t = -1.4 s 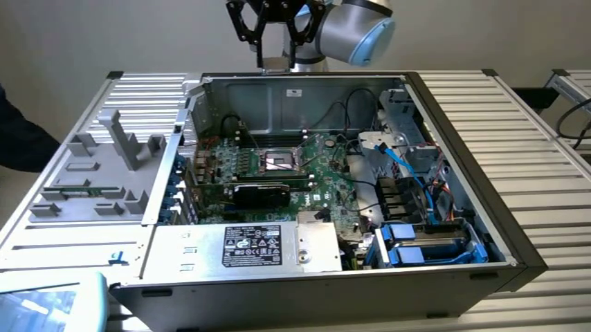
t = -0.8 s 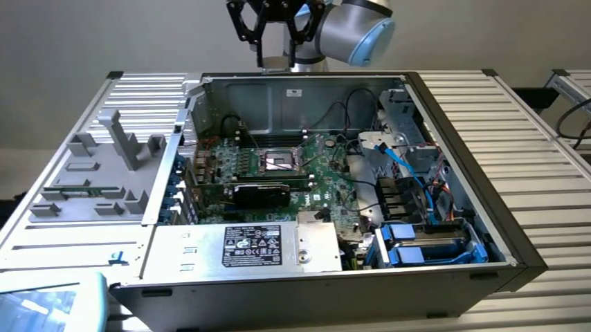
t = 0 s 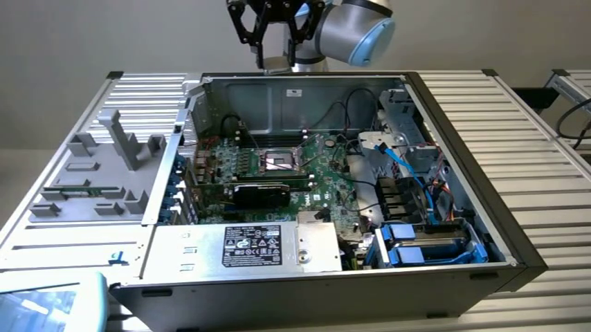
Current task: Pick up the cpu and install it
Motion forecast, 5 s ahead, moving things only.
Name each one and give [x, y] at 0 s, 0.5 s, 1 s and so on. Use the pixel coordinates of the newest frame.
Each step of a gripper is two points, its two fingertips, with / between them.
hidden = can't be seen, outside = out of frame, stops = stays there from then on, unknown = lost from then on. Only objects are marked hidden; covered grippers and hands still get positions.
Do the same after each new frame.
gripper: [289, 64]/[262, 66] [288, 64]/[262, 67] [288, 63]/[262, 68] [287, 63]/[263, 69] [287, 63]/[263, 70] [286, 63]/[264, 71] [285, 64]/[264, 72] [284, 65]/[265, 73] [284, 64]/[266, 74] stops

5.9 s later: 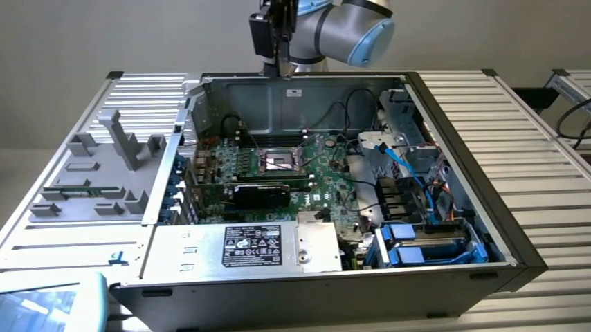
gripper: [281, 64]/[272, 76] [281, 64]/[274, 76] [280, 64]/[276, 77] [279, 64]/[278, 77] [279, 64]/[279, 77] [279, 64]/[279, 77] [277, 64]/[278, 77] [276, 66]/[277, 78] [275, 67]/[277, 80] [274, 71]/[276, 83] [273, 74]/[275, 87]

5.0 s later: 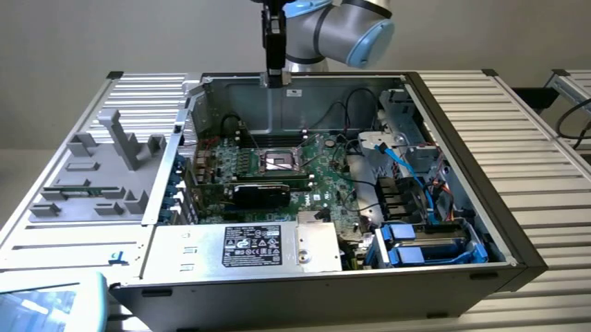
silver square CPU: [275, 79] [275, 84] [275, 89] [275, 93] [275, 98] [276, 102] [276, 107] [277, 112] [277, 116] [278, 121] [278, 125]
gripper: [273, 74]/[275, 87] [273, 79]/[275, 92] [273, 83]/[275, 96] [273, 88]/[275, 101] [274, 92]/[275, 105] [274, 96]/[275, 110] [275, 100]/[276, 114] [275, 105]/[277, 119] [276, 109]/[277, 124] [276, 114]/[277, 128] [276, 118]/[278, 133]

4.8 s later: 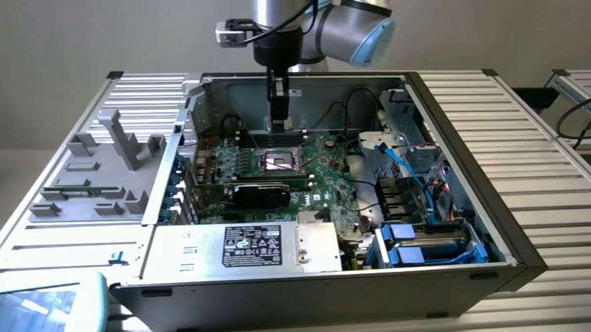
silver square CPU: [278, 124] [278, 128] [279, 132] [279, 137] [279, 140] [279, 144] [279, 147] [279, 150] stops
gripper: [276, 117]/[277, 131] [276, 121]/[278, 136] [276, 125]/[278, 140] [276, 129]/[277, 144] [276, 132]/[278, 147] [277, 136]/[278, 151] [277, 139]/[279, 154] [277, 142]/[279, 157] stops

